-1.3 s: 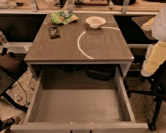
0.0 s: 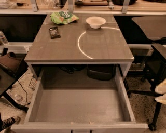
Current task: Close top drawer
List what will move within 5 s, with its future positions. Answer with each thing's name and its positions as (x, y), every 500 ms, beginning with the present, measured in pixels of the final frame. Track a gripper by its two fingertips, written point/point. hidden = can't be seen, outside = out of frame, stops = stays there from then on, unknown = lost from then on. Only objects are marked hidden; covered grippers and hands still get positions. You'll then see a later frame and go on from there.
grey drawer with black handle: (80, 98) (80, 98) (80, 98) (80, 98) (80, 98) (80, 98) (80, 98) (80, 96) (80, 93) (80, 88) (80, 84)
black zippered case: (101, 71) (101, 71) (101, 71) (101, 71) (101, 71) (101, 71) (101, 71) (100, 70) (100, 67) (100, 64) (100, 61)
black cable bundle: (71, 68) (71, 68) (71, 68) (71, 68) (71, 68) (71, 68) (71, 68) (72, 67) (72, 64) hidden hidden
robot gripper: (155, 90)/(155, 99) (156, 119)/(157, 123) (153, 130)/(155, 132) (150, 131)/(153, 132) outside outside outside (115, 128)/(117, 130) (113, 124)/(116, 126) (109, 117)/(112, 119) (103, 111)/(106, 114)

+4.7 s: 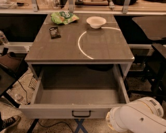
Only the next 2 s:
grey drawer with black handle: (80, 86) (80, 83) (80, 81) (80, 78) (80, 73)
robot gripper: (108, 115)/(110, 117) (102, 110)/(104, 112) (98, 105)/(101, 108) (96, 101)/(99, 103) (96, 95)/(99, 97)

